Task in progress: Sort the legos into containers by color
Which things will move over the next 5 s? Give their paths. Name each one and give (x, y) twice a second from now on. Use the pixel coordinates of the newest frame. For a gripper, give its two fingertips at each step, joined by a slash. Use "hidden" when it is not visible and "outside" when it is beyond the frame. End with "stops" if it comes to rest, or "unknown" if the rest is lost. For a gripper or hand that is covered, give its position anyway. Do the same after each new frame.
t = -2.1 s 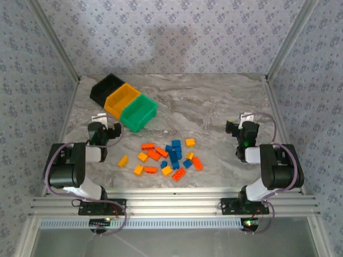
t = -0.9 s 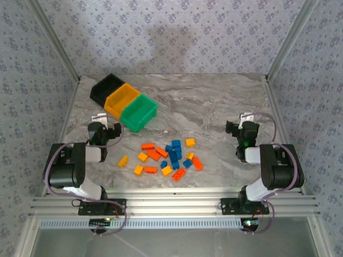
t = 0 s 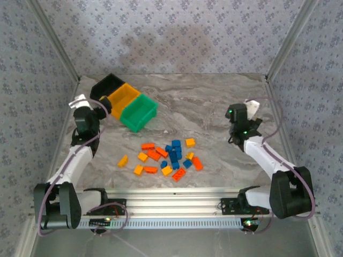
black bin: (107, 90) (107, 90) (107, 90) (104, 94) (110, 103) (131, 111) (137, 116) stops
yellow bin: (122, 101) (122, 101) (122, 101) (123, 102) (133, 107) (154, 114) (161, 117) stops
green bin: (139, 113) (139, 113) (139, 113) (143, 110) (156, 109) (179, 116) (186, 118) stops
robot's left gripper: (85, 107)/(103, 98) (116, 95)/(130, 93) (122, 100)/(134, 101) (127, 104)/(134, 105) (141, 106)/(143, 106) (166, 115)/(169, 115) (172, 116)/(175, 115) (169, 113)/(186, 111) (142, 115)/(160, 112) (123, 130)/(140, 124) (115, 141)/(133, 134)
robot's right gripper: (236, 109)/(254, 118) (228, 118)/(245, 126) (222, 120)/(239, 128) (223, 118)/(240, 127) (225, 119)/(242, 128) (228, 123)/(244, 133) (228, 124)/(244, 134) (215, 127)/(232, 134) (186, 143)/(201, 143) (185, 142)/(192, 141) (183, 118)/(190, 118)

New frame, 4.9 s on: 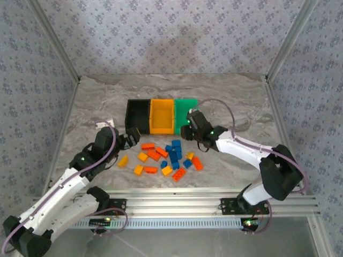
long yellow brick: (123, 161) (123, 161) (123, 161) hidden hidden hidden hidden (189, 124) stops
robot's left gripper: (117, 138)/(135, 131) (109, 150)/(127, 141) (114, 161)/(131, 153) (123, 163)/(134, 158) (129, 160)/(131, 160) (162, 120)/(165, 120) (184, 108)/(190, 107) (176, 109)/(194, 109) (153, 134)/(171, 133) (138, 141)/(156, 139) (130, 144)/(148, 141)
robot's right gripper: (184, 131)/(191, 130) (180, 111)/(193, 112) (183, 116)/(197, 118) (187, 118)/(201, 121) (190, 119)/(204, 122) (201, 127)/(215, 131) (206, 135)/(221, 140) (197, 150)/(212, 151) (195, 168)/(208, 165) (198, 166)/(205, 164) (196, 157)/(202, 155)

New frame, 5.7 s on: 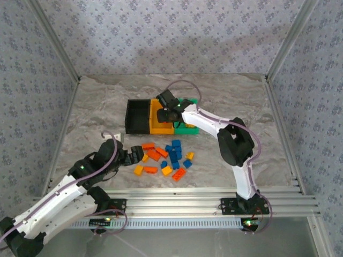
long orange brick: (148, 146) hidden hidden hidden hidden hidden hidden (159, 117) stops
robot's left gripper: (122, 153)/(140, 150) (126, 154)/(145, 153) (136, 145)/(155, 147) (137, 143)/(155, 144) (141, 144)/(152, 144) (134, 132)/(145, 131) (146, 112)/(157, 110) (156, 110)/(172, 109) (155, 116)/(173, 115) (136, 141)/(153, 139) (129, 144)/(147, 142)
robot's right gripper: (162, 117)/(171, 116) (163, 119)/(177, 118) (176, 130)/(190, 130) (179, 129)/(194, 128) (181, 129)/(196, 129) (183, 130)/(198, 131) (188, 131)/(202, 133) (188, 135)/(202, 137) (181, 148)/(196, 148) (171, 142)/(184, 142) (174, 142)/(182, 142)

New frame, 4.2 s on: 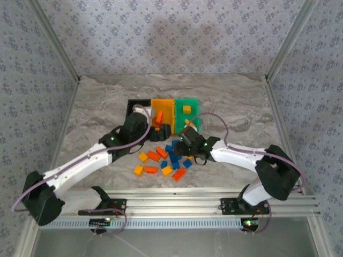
blue square brick: (176, 143) hidden hidden hidden (142, 120) (139, 117) (139, 117) (139, 117) (139, 117) hidden (140, 117)
small blue brick: (169, 148) (169, 148) (169, 148) (169, 148) (169, 148) (169, 148) hidden hidden hidden hidden (141, 118)
robot's left gripper: (151, 127)/(169, 127) (134, 142)/(151, 140) (127, 145)/(145, 143) (116, 152)/(134, 147) (116, 155)/(133, 151) (131, 151)/(149, 150) (163, 142)/(176, 146) (164, 144)/(174, 146) (164, 146)/(172, 148) (162, 137)/(167, 138) (134, 112)/(140, 112)
robot's right gripper: (178, 149)/(192, 148) (171, 142)/(183, 141) (176, 141)/(183, 141) (143, 119)/(151, 118) (135, 110)/(147, 109) (158, 119)/(171, 118) (189, 136)/(202, 138) (198, 135)/(211, 138) (200, 135)/(214, 139) stops

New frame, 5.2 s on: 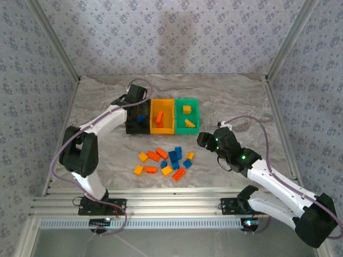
small blue brick: (141, 118) (137, 125) hidden (137, 125) stops
small yellow brick: (190, 156) (190, 156) (190, 156) hidden hidden hidden hidden (189, 116) stops
robot's left gripper: (135, 109)/(144, 108) (137, 108)/(155, 106) (140, 143)/(158, 142) (130, 145)/(148, 143) (128, 147)/(146, 145) (125, 152)/(143, 149) (124, 154)/(142, 151) (134, 150)/(150, 151) (135, 153)/(147, 153) (125, 156)/(138, 155) (129, 160)/(143, 156)
robot's right gripper: (201, 136)/(215, 140) (197, 142)/(211, 145) (187, 151)/(198, 154) (189, 153)/(193, 154) (191, 124)/(194, 125) (183, 110)/(190, 111) (181, 106)/(194, 108) (188, 133)/(201, 134) (190, 135)/(203, 137) stops

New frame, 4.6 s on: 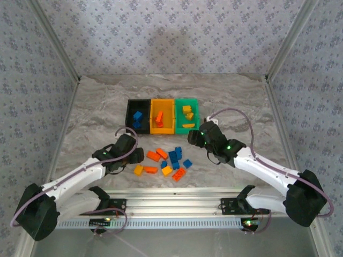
robot's left gripper: (125, 155)/(140, 153) (129, 159)/(141, 156) (133, 156)/(139, 155) (175, 122)/(181, 122) (181, 111)/(193, 112) (162, 127)/(179, 129) (132, 167)/(148, 166) (129, 173)/(143, 171) (131, 169)/(144, 170) (133, 167)/(145, 168) (136, 169)/(142, 170)
robot's right gripper: (192, 134)/(204, 136) (193, 135)/(206, 137) (196, 135)/(208, 138) (202, 138)/(215, 142) (202, 140)/(215, 144) (200, 140)/(212, 144) stops

